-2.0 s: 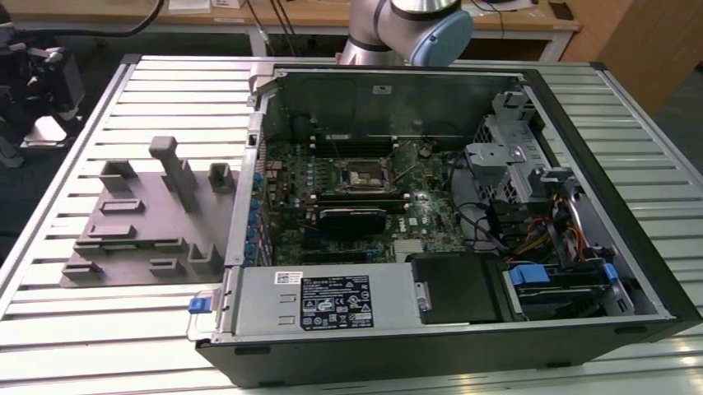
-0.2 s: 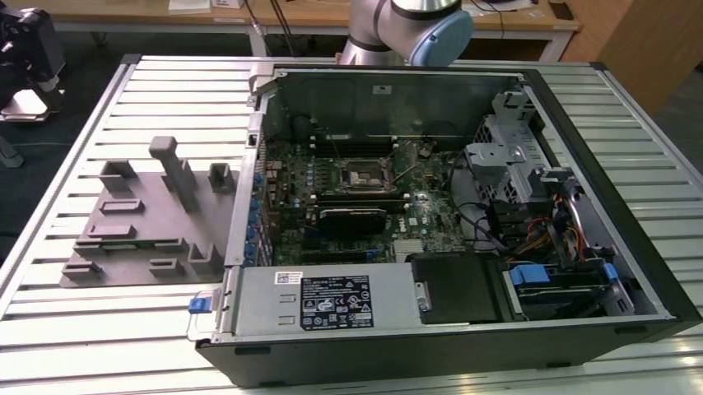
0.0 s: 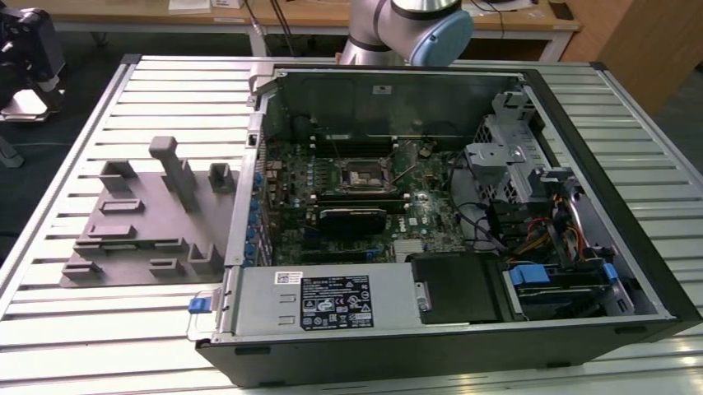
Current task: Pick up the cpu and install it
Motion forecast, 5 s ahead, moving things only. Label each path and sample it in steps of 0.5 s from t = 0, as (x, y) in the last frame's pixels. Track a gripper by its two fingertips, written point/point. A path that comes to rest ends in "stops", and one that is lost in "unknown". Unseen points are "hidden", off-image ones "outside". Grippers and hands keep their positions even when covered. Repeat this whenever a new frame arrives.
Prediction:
silver square CPU: (25, 105) (26, 105) (33, 105) (40, 105) (49, 105) (58, 105) (68, 105) (78, 104) (88, 104) (99, 104) (110, 104)
gripper: (58, 106)/(16, 106) (60, 106)/(18, 106) (66, 106)/(24, 106) (73, 106)/(31, 106) (81, 105)/(40, 106) (90, 106)/(48, 106) (99, 105)/(57, 106) (108, 105)/(67, 106) (118, 105)/(77, 106) (128, 105)/(87, 106) (138, 105)/(97, 106)

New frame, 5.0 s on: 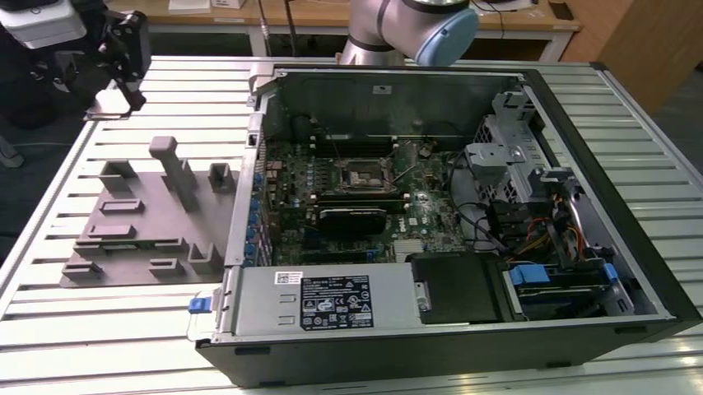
silver square CPU: (110, 104) (120, 104) (129, 103) (139, 103) (150, 103) (161, 103) (173, 103) (185, 103) (198, 103) (210, 103) (222, 103)
gripper: (138, 105)/(97, 106) (148, 105)/(107, 106) (158, 105)/(117, 106) (167, 105)/(127, 106) (178, 105)/(137, 105) (188, 105)/(148, 105) (198, 105)/(158, 105) (210, 105)/(170, 105) (223, 105)/(183, 105) (234, 105)/(195, 105) (246, 105)/(207, 105)

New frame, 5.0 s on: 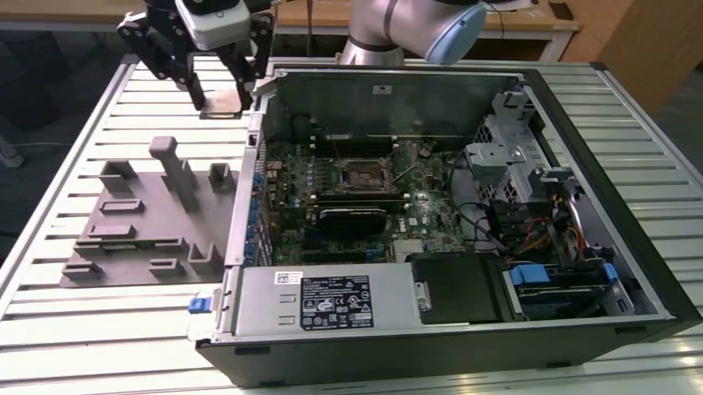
silver square CPU: (222, 103) (235, 103) (248, 103) (261, 103) (275, 103) (289, 103) (303, 103) (317, 103) (331, 103) (345, 102) (355, 103)
gripper: (246, 105)/(207, 105) (259, 105)/(220, 105) (271, 105)/(232, 105) (284, 105)/(246, 105) (298, 105)/(259, 105) (311, 105)/(273, 105) (325, 105)/(287, 105) (338, 105)/(299, 105) (351, 105)/(313, 105) (365, 105)/(328, 105) (374, 106)/(336, 106)

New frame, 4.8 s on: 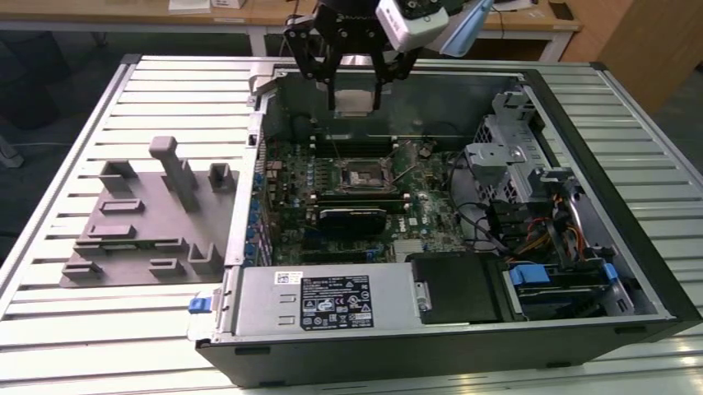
silver square CPU: (354, 102) (357, 104) (358, 105) (358, 108) (357, 113) (357, 117) (358, 122) (359, 126) (361, 131) (362, 135) (364, 139)
gripper: (372, 105)/(334, 105) (376, 107)/(339, 107) (377, 107)/(339, 107) (376, 111)/(339, 111) (376, 116)/(339, 116) (375, 121)/(339, 121) (375, 125)/(340, 125) (376, 130)/(342, 130) (377, 135)/(343, 135) (378, 139)/(345, 139) (379, 142)/(347, 142)

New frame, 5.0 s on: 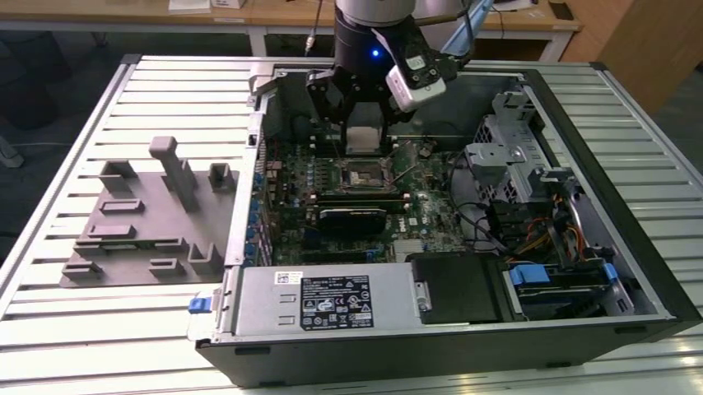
gripper: (379, 142)/(347, 142) (382, 143)/(349, 143) (384, 144)/(352, 143) (385, 144)/(353, 143) (384, 142)/(353, 142) (383, 140)/(353, 140) (382, 140)/(352, 140) (381, 143)/(352, 143) (381, 147)/(352, 147) (382, 150)/(353, 150) (382, 153)/(354, 154)

